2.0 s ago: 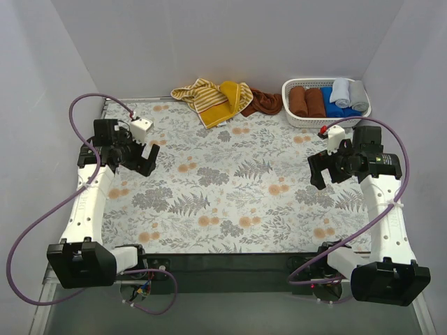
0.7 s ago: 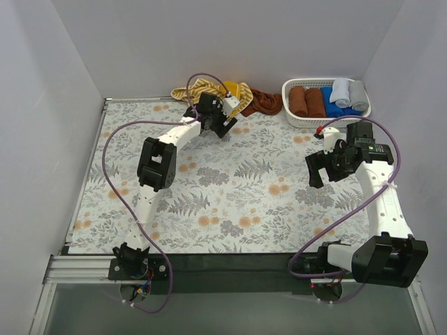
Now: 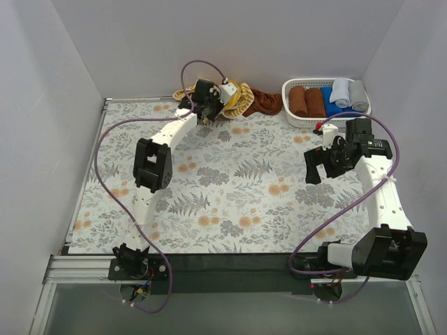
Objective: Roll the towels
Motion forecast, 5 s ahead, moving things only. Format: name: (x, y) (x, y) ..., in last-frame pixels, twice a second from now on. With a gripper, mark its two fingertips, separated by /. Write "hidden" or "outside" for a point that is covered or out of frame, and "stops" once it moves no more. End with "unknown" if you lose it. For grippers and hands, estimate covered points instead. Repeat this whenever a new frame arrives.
yellow striped towel: (219, 100) (245, 148) (245, 174) (237, 175) (237, 175) (238, 175) (242, 173) (247, 170) (252, 168) (254, 169) (256, 169)
robot's left gripper: (218, 111)/(220, 113) (238, 131)/(239, 133) (224, 187)/(225, 190) (195, 162)/(200, 169) (162, 153)/(172, 158) (158, 155)/(167, 159) (157, 154)/(165, 158) (173, 158)/(181, 163) (195, 160)/(203, 166) (214, 133)/(221, 138) (224, 137)/(230, 143)
robot's right gripper: (307, 180)/(329, 171) (297, 176)/(316, 168) (292, 182)/(305, 174) (256, 190)/(264, 173) (220, 213)/(221, 195) (214, 208)/(214, 196) (212, 195)/(212, 194) (261, 134)/(262, 132) (296, 142)/(298, 140) (305, 150)/(306, 148) (307, 154)/(309, 152)

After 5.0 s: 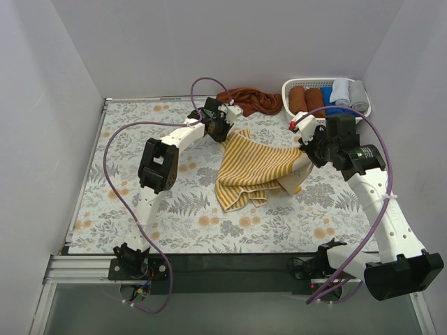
yellow striped towel: (256, 168) (260, 145) (253, 133) (244, 176) (236, 192) (235, 186) (235, 186) (232, 182) (224, 172) stops
robot's left gripper: (223, 139)/(225, 140) (177, 113)/(179, 114) (144, 106)/(146, 108) (126, 125)/(129, 127) (154, 145)/(155, 146) (142, 134)/(151, 139) (160, 152)/(164, 154) (155, 160)/(158, 161) (141, 148)/(150, 150) (143, 172)/(148, 175) (148, 191)/(150, 192)
robot's right gripper: (309, 153)/(310, 152) (332, 127)/(334, 125) (360, 119)/(363, 117) (356, 139)/(358, 137) (321, 154)/(322, 153) (324, 145)/(337, 140) (319, 180)/(327, 177) (309, 181)/(316, 179) (300, 164)/(308, 162) (309, 191)/(313, 189) (312, 203)/(316, 202)

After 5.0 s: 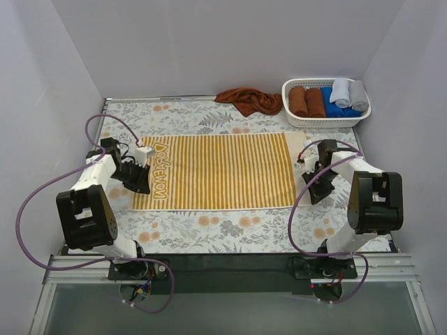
yellow striped towel: (224, 172) (224, 172) (223, 172) (223, 172) (223, 173) (227, 176) (233, 180) stops
robot's left gripper: (148, 191)/(150, 192) (145, 195)/(147, 196) (134, 204)/(136, 204) (132, 205)/(133, 205) (132, 205)/(133, 205) (134, 208)/(135, 208) (127, 191)/(133, 194) (119, 124)/(133, 133) (123, 117)/(133, 122) stops
robot's right gripper: (312, 203)/(316, 202) (313, 204)/(316, 202) (314, 204)/(317, 203) (314, 205)/(318, 204) (317, 205)/(321, 204) (322, 213)/(325, 211) (318, 208)/(329, 203) (311, 140)/(324, 134) (316, 144)/(321, 143) (311, 143)/(318, 143) (310, 141)/(318, 141)

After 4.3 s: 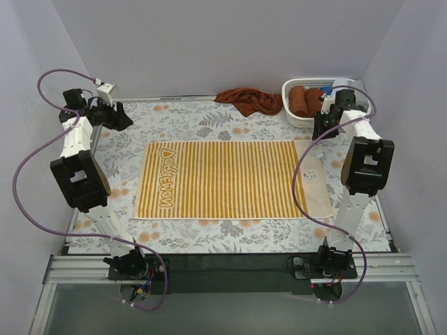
yellow striped towel: (233, 180) (233, 180) (233, 180) (233, 180) (233, 180) (232, 178) (232, 174) (235, 171) (235, 179) (235, 184) (235, 186)
robot's left gripper: (124, 118)/(134, 122) (125, 119)/(134, 123) (130, 126)/(139, 128) (145, 133)/(152, 135) (148, 140)/(153, 142) (148, 143)/(152, 144) (149, 139)/(150, 139) (150, 132)/(151, 132) (142, 136)/(143, 137) (141, 167)/(142, 168) (144, 185)/(145, 185)
robot's right gripper: (313, 139)/(320, 138) (310, 141)/(318, 142) (311, 140)/(314, 140) (310, 141)/(312, 141) (310, 141)/(311, 141) (311, 140)/(312, 140) (312, 139)/(313, 139) (321, 124)/(323, 124) (327, 130)/(329, 130) (332, 163)/(333, 163) (330, 180)/(332, 180)

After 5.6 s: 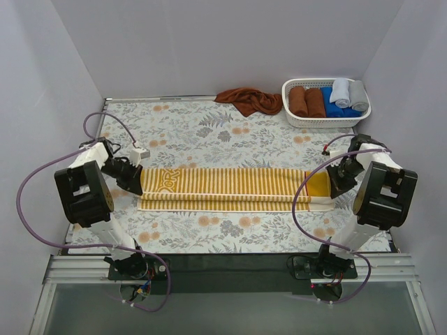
robot's left gripper: (141, 193)/(142, 194) (142, 198)/(143, 199) (139, 193)/(141, 194) (139, 199)/(143, 203) (138, 184)/(143, 189) (144, 194)/(148, 198) (152, 176)/(156, 177) (152, 171)/(154, 171) (155, 161)/(158, 162) (158, 167)/(160, 168) (157, 165)/(159, 165)
robot's right gripper: (333, 197)/(334, 197) (332, 198)/(333, 198) (334, 194)/(335, 193) (330, 197)/(338, 195) (330, 179)/(337, 177) (323, 183)/(326, 183) (311, 176)/(312, 176) (308, 172)/(309, 172) (297, 155)/(298, 156) (294, 166)/(295, 166) (297, 165)/(297, 166)

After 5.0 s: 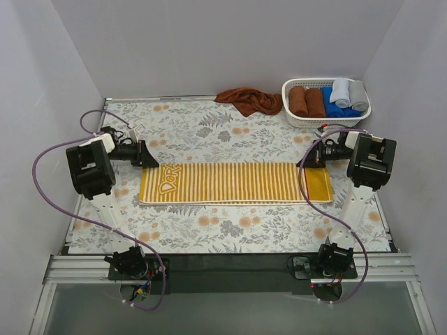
yellow striped towel: (236, 184) (236, 183) (236, 182) (235, 182) (244, 181) (244, 180) (238, 179) (235, 179) (231, 179) (226, 178) (221, 176)
robot's left gripper: (157, 165)/(159, 165) (155, 163)/(158, 163) (146, 151)/(153, 153) (145, 151)/(152, 154) (145, 151)/(153, 154) (144, 150)/(153, 154) (142, 152)/(156, 156) (139, 154)/(155, 156) (139, 154)/(156, 157) (179, 170)/(184, 174) (185, 190)/(187, 191)
robot's right gripper: (297, 165)/(298, 166) (307, 161)/(310, 162) (327, 165)/(334, 166) (323, 184)/(329, 185) (326, 184)/(328, 184) (332, 164)/(333, 164) (284, 167)/(285, 167) (268, 173)/(269, 173) (259, 175)/(262, 175) (280, 154)/(285, 153) (292, 175)/(294, 174)

